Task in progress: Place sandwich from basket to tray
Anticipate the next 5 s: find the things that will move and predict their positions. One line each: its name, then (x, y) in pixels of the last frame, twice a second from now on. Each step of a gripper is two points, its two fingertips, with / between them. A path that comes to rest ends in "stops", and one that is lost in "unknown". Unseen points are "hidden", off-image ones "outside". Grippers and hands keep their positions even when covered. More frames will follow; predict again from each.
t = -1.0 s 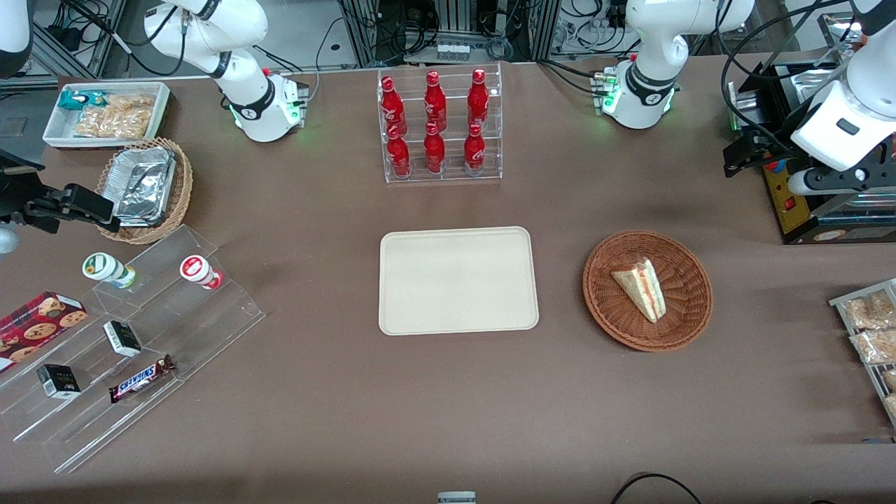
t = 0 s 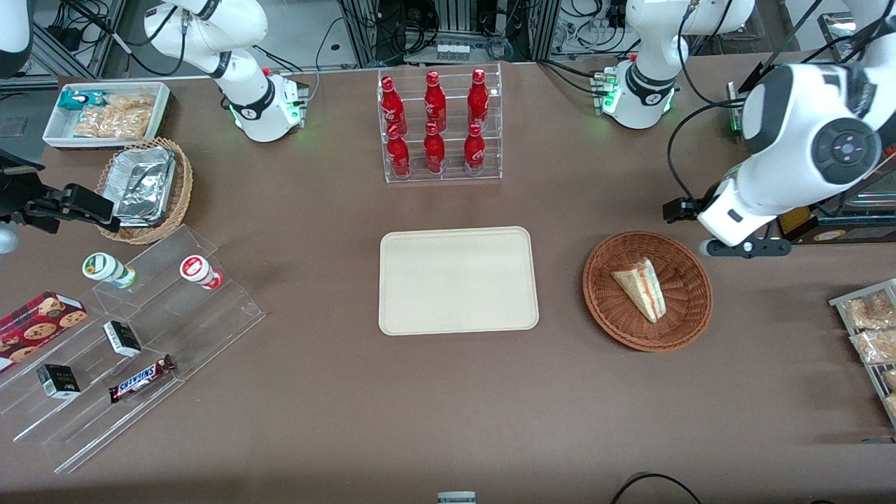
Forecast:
wrapped triangular sandwich: (641, 290) (641, 290) (641, 290) (641, 290) (641, 290) (638, 292) (604, 292) (513, 290) (458, 280) stops
gripper: (671, 219)/(718, 218) (647, 242)/(688, 240) (637, 263)/(671, 248) (631, 280)/(655, 256) (628, 289)/(648, 264) (630, 285)/(640, 276) (605, 277)/(611, 275) (505, 277)/(512, 276) (453, 264)/(459, 263) (451, 265)/(459, 263) (434, 266)/(465, 259)

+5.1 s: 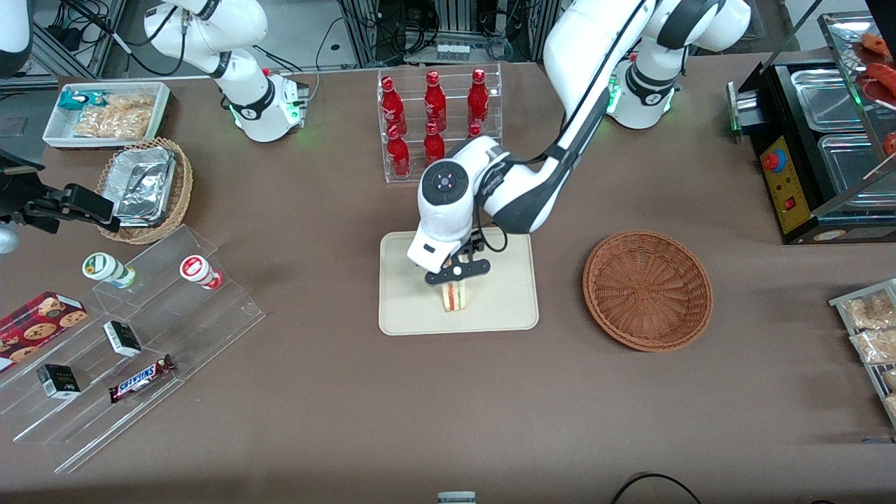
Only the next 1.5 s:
gripper: (432, 264)/(467, 256) (474, 252)/(515, 237) (556, 261)/(600, 249) (658, 211)/(709, 211)

